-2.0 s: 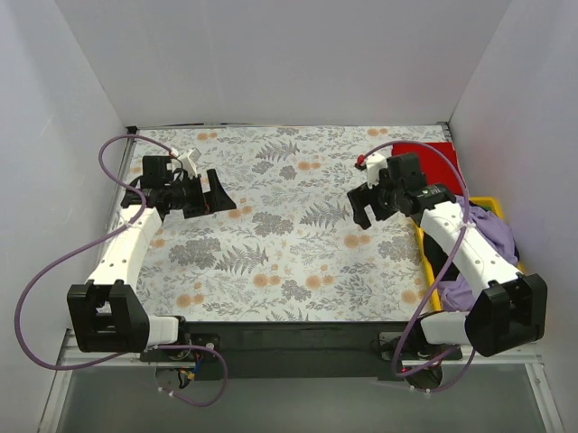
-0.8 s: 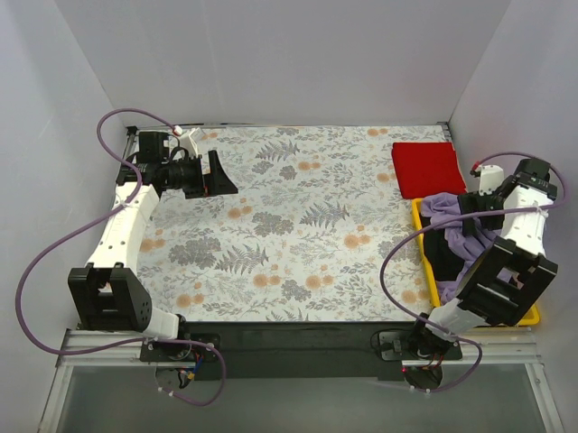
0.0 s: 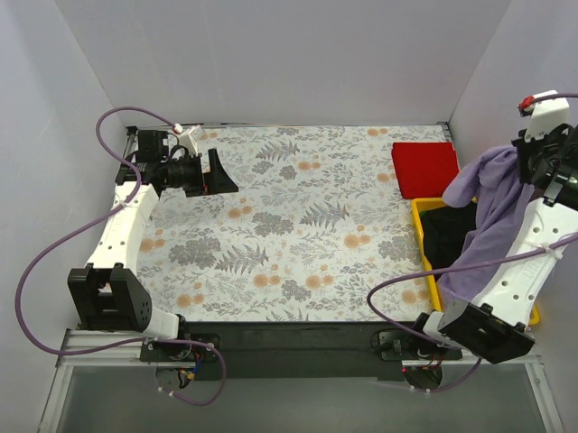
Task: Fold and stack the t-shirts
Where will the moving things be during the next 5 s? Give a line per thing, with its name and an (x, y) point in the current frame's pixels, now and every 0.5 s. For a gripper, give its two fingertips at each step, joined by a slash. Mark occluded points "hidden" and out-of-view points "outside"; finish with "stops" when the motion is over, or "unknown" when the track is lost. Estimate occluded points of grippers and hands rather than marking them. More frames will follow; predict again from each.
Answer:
purple t-shirt: (488, 222) (459, 151) (368, 181) (293, 206) (299, 207) (299, 207) (299, 207) (306, 199) (309, 191) (286, 211) (277, 228)
robot's left gripper: (218, 191)/(238, 188) (215, 183)/(232, 176) (184, 179)/(195, 166) (178, 188)/(197, 184) (238, 208)/(256, 215) (257, 204)/(265, 208) (261, 201)/(269, 205) (267, 208)/(268, 209) (237, 147)/(239, 148) (186, 216)/(187, 217) (164, 261)/(165, 263)
robot's right gripper: (524, 159)/(524, 159) (489, 84)/(489, 84) (332, 74)/(332, 74) (357, 190)/(378, 180) (349, 213)/(366, 205) (346, 211)/(356, 209) (349, 200)/(349, 200) (352, 194)/(352, 194) (351, 134)/(351, 134) (329, 239)/(333, 211) (355, 235)/(364, 220)

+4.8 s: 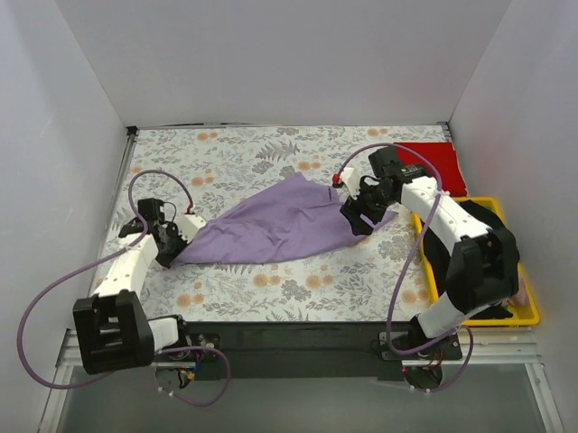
purple t-shirt: (278, 227) (274, 229) (273, 229) (271, 229) (257, 229) (244, 228) (238, 228) (238, 228) (238, 228) (238, 227) (256, 214)
robot's left gripper: (171, 260)/(173, 261) (165, 214)/(175, 223) (278, 198)/(289, 212) (291, 213)/(292, 215) (211, 194)/(213, 195) (159, 248)/(167, 251) (213, 200)/(222, 204) (232, 198)/(240, 199) (241, 206)/(248, 207) (238, 194)/(239, 194) (179, 156)/(180, 156)
robot's right gripper: (353, 233)/(363, 215) (357, 219)/(367, 206) (373, 212)/(385, 203) (377, 207)/(389, 198) (374, 202)/(385, 193) (345, 202)/(353, 193) (332, 215)/(339, 209) (329, 217)/(335, 212) (331, 215)/(331, 215) (337, 213)/(337, 213) (373, 182)/(373, 182)

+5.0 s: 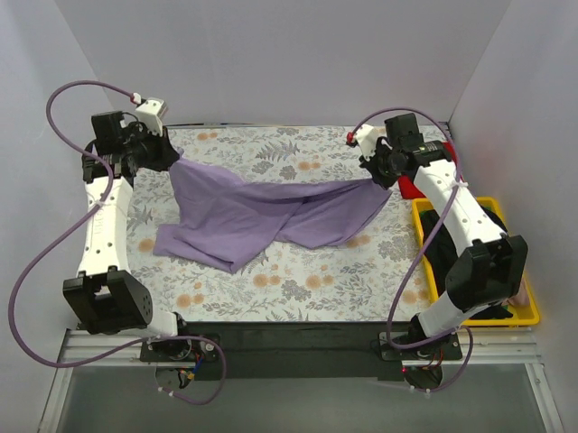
purple t-shirt: (258, 213) (259, 231) (261, 232) (261, 233) (261, 234) (261, 235) (261, 235) (260, 232) (260, 232) (259, 228) (250, 174)
robot's left gripper: (178, 155)/(180, 155) (198, 206)/(199, 207) (216, 278)/(218, 289) (210, 279)/(212, 294) (207, 293)/(212, 305) (214, 295)/(218, 301) (218, 293)/(219, 294) (211, 237)/(212, 238) (212, 240)/(213, 241) (207, 235)/(208, 236) (148, 128)/(150, 129)
robot's right gripper: (375, 180)/(375, 180) (366, 212)/(366, 212) (365, 242)/(365, 242) (369, 243)/(369, 243) (369, 244)/(369, 244) (369, 244)/(369, 244) (369, 244)/(369, 244) (361, 237)/(364, 229) (370, 251)/(376, 239) (374, 236)/(374, 236) (380, 123)/(380, 123)

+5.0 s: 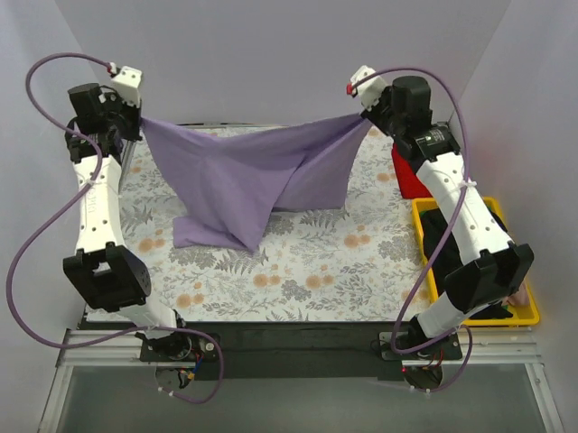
purple t-shirt: (249, 176) (260, 119) (275, 166) (268, 231) (275, 227) (275, 226) (275, 226) (275, 226) (275, 226) (268, 219) (252, 201)
robot's left gripper: (137, 119)/(140, 120) (41, 74)/(46, 75) outside (133, 129)/(135, 130) (183, 135)/(191, 139) (171, 158)/(187, 161) (189, 246)/(204, 247) (169, 238)/(183, 237) (181, 196)/(188, 195) (181, 202)/(187, 202) (173, 162)/(184, 163)
robot's right gripper: (385, 108)/(385, 108) (453, 64)/(453, 64) (499, 29)/(499, 29) (369, 122)/(369, 122) (353, 145)/(359, 132) (364, 158)/(378, 132) (368, 219)/(378, 196) (366, 240)/(376, 221) (362, 219)/(374, 200) (369, 224)/(380, 206) (364, 227)/(374, 213)

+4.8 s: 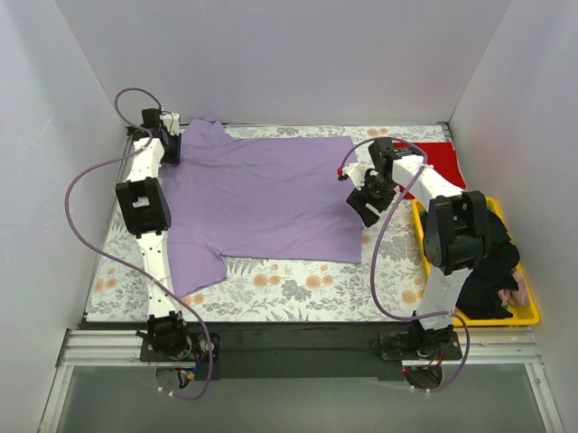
purple t-shirt: (252, 201) (252, 201) (252, 201) (252, 201) (252, 201) (252, 201) (254, 203) (256, 196) (259, 190) stops
robot's left gripper: (172, 163)/(179, 163) (158, 153)/(176, 158) (165, 234)/(178, 239) (166, 236)/(178, 241) (168, 260)/(178, 271) (171, 276)/(177, 293) (175, 284)/(176, 286) (160, 228)/(161, 230) (178, 202)/(179, 204) (183, 188)/(184, 189) (184, 186)/(185, 187)
robot's right gripper: (366, 226)/(377, 210) (354, 236)/(361, 222) (354, 260)/(357, 247) (352, 266)/(353, 255) (356, 258)/(356, 258) (355, 258)/(355, 258) (357, 260)/(357, 260) (362, 252)/(362, 252) (362, 224)/(362, 224) (363, 217)/(363, 217) (362, 214)/(362, 214)

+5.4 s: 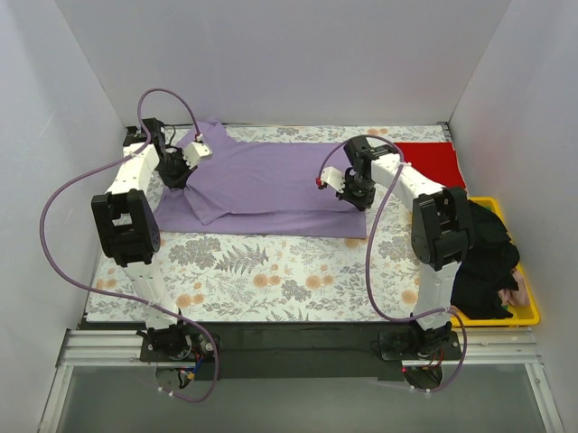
robot's left gripper: (184, 186)/(184, 187) (178, 185)/(179, 187) (177, 181)/(178, 183) (166, 185)/(175, 190) (175, 226)/(181, 227) (178, 245)/(182, 246) (199, 223)/(209, 228) (203, 231)/(213, 237) (206, 235)/(209, 237) (212, 214)/(213, 215) (230, 200)/(231, 201)
robot's right gripper: (361, 209)/(361, 209) (360, 206)/(360, 206) (359, 205)/(359, 205) (363, 202)/(366, 196) (354, 221)/(356, 219) (363, 242)/(365, 239) (359, 232)/(361, 230) (359, 233)/(361, 230) stops

